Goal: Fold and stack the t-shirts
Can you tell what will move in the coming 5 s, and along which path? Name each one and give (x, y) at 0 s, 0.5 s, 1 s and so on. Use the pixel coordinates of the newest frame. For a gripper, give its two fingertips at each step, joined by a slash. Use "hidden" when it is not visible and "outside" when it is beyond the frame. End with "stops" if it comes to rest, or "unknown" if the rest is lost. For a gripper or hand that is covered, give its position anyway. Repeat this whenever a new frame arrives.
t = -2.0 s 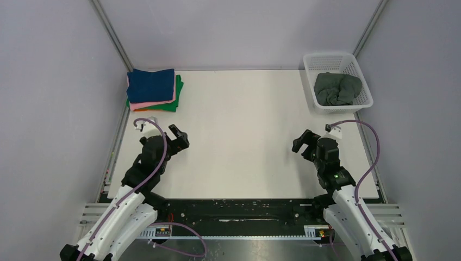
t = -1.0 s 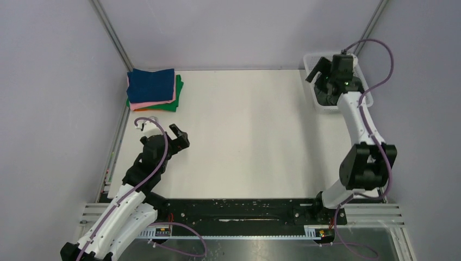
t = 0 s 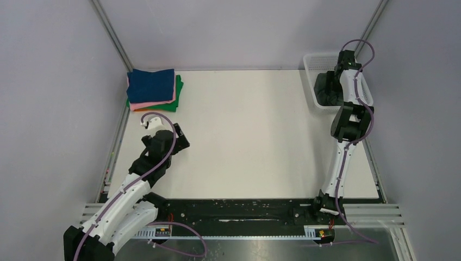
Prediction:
dark grey-green t-shirt: (337, 89) (337, 89) (337, 89) (337, 89) (320, 81) (279, 67) (234, 139) (234, 146) (235, 149) (235, 148) (236, 143)
robot's left gripper: (163, 144)/(183, 136) (155, 143)/(175, 133) (153, 146)/(172, 135) (152, 146)/(172, 135) (153, 145)/(172, 134) (155, 145)/(174, 134) (158, 145)/(178, 135) (171, 150)/(191, 141) (167, 154)/(184, 142) (169, 155)/(185, 143) (182, 157)/(197, 147)
robot's right gripper: (331, 95)/(349, 96) (331, 101)/(349, 100) (341, 104)/(341, 104) (340, 100)/(340, 100) (345, 56)/(345, 56) (291, 46)/(291, 46) (257, 123)/(273, 119) (248, 144)/(265, 138) (211, 188)/(224, 174) (223, 181)/(225, 180) (251, 149)/(251, 149)

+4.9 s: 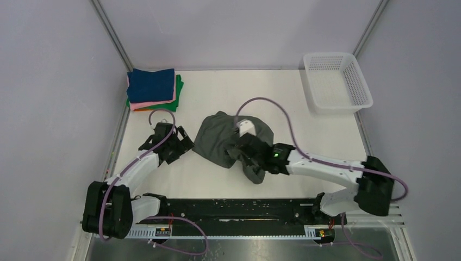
dark grey-green t-shirt: (235, 143) (241, 143) (243, 142) (240, 140) (239, 148) (240, 159) (236, 150) (240, 138) (242, 135) stops
robot's left gripper: (179, 156)/(194, 146) (197, 148)/(204, 144) (200, 134)/(200, 134) (160, 101)/(161, 101) (133, 112)/(133, 113) (145, 102)/(145, 102) (174, 111)/(175, 111) (178, 94)/(191, 85) (181, 107)/(198, 96) (188, 136)/(204, 126) (190, 140)/(205, 130)
robot's right gripper: (245, 154)/(245, 154) (278, 147)/(278, 147) (286, 132)/(286, 132) (314, 105)/(314, 105) (353, 119)/(353, 119) (337, 95)/(337, 95) (292, 94)/(292, 94) (271, 75)/(280, 73) (272, 94)/(291, 93) (264, 141)/(281, 145) (270, 140)/(286, 148)

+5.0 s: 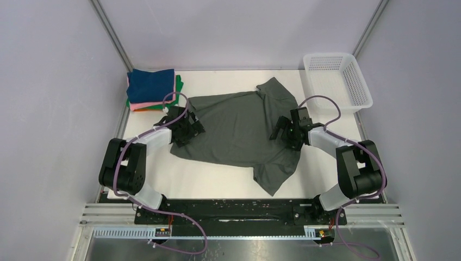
dark grey-green t-shirt: (243, 133) (244, 131) (244, 131) (244, 131) (244, 131) (244, 131) (244, 131) (242, 128) (242, 124) (243, 140) (232, 162)
robot's left gripper: (189, 141)/(205, 131) (171, 151)/(187, 138) (166, 172)/(177, 161) (174, 165)/(179, 160) (178, 161)/(179, 161) (176, 162)/(177, 162) (176, 162)/(176, 162) (175, 151)/(175, 151) (158, 109)/(158, 109) (116, 102)/(116, 102) (115, 103)/(115, 103)
robot's right gripper: (271, 138)/(287, 146) (278, 126)/(294, 136) (292, 130)/(308, 140) (291, 131)/(308, 142) (287, 142)/(304, 151) (272, 186)/(288, 185) (272, 184)/(280, 183) (283, 164)/(283, 164) (316, 118)/(316, 118) (363, 107)/(363, 107) (357, 109)/(357, 109)

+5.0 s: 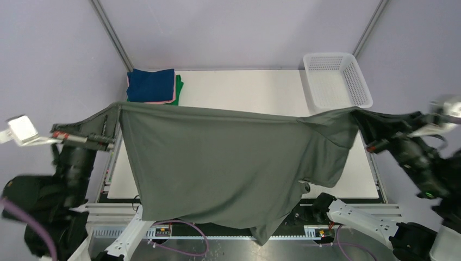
dark grey-green t-shirt: (230, 164) (233, 155) (237, 137) (234, 130) (235, 133) (236, 133) (238, 132) (242, 132) stops
robot's left gripper: (118, 100)/(119, 100) (162, 99)/(162, 99) (173, 89)/(173, 89) (184, 72)/(187, 70) (184, 77)/(200, 68) (184, 128)/(201, 118) (186, 145)/(202, 135) (188, 157)/(204, 145) (171, 162)/(187, 149) (167, 177)/(184, 164) (172, 172)/(186, 158)
robot's right gripper: (351, 106)/(351, 106) (306, 97)/(306, 97) (295, 94)/(295, 94) (285, 82)/(287, 82) (273, 84)/(292, 84) (242, 143)/(260, 141) (244, 159)/(262, 159) (262, 153)/(281, 156) (280, 141)/(301, 145) (287, 146)/(306, 151) (285, 145)/(304, 150)

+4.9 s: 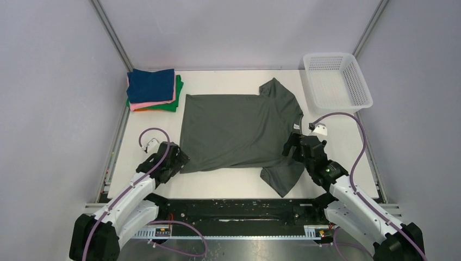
robot's left gripper: (171, 173)/(186, 159) (176, 166)/(188, 155) (180, 162)/(189, 154) (178, 166)/(187, 158) (178, 178)/(185, 171) (185, 171)/(185, 171) (181, 168)/(181, 168) (180, 168)/(180, 168) (179, 171)/(179, 171) (175, 177)/(176, 176) (179, 162)/(180, 161)
robot's right gripper: (285, 145)/(304, 150) (284, 146)/(304, 151) (284, 147)/(304, 152) (284, 147)/(303, 151) (283, 146)/(303, 151) (283, 147)/(303, 151) (271, 175)/(290, 173) (267, 192)/(281, 188) (274, 191)/(275, 191) (279, 199)/(279, 199) (279, 175)/(279, 175)

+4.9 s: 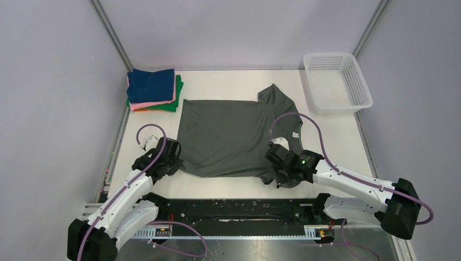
dark grey-green t-shirt: (242, 139) (241, 133) (241, 131) (241, 130) (241, 130) (241, 130) (241, 127) (242, 136) (245, 154) (246, 159) (246, 159)
robot's left gripper: (179, 164)/(179, 164) (174, 150)/(174, 150) (176, 142)/(176, 142) (177, 138)/(177, 137) (169, 137)/(183, 122) (184, 144)/(198, 130) (187, 142)/(201, 129) (186, 150)/(200, 137) (185, 176)/(199, 163) (175, 181)/(191, 166) (176, 138)/(191, 127)
robot's right gripper: (278, 178)/(278, 178) (285, 159)/(285, 159) (285, 146)/(285, 146) (280, 132)/(280, 132) (271, 123)/(286, 110) (259, 140)/(278, 138) (244, 133)/(261, 133) (247, 142)/(265, 143) (254, 168)/(272, 168) (262, 160)/(280, 160) (269, 141)/(288, 144)

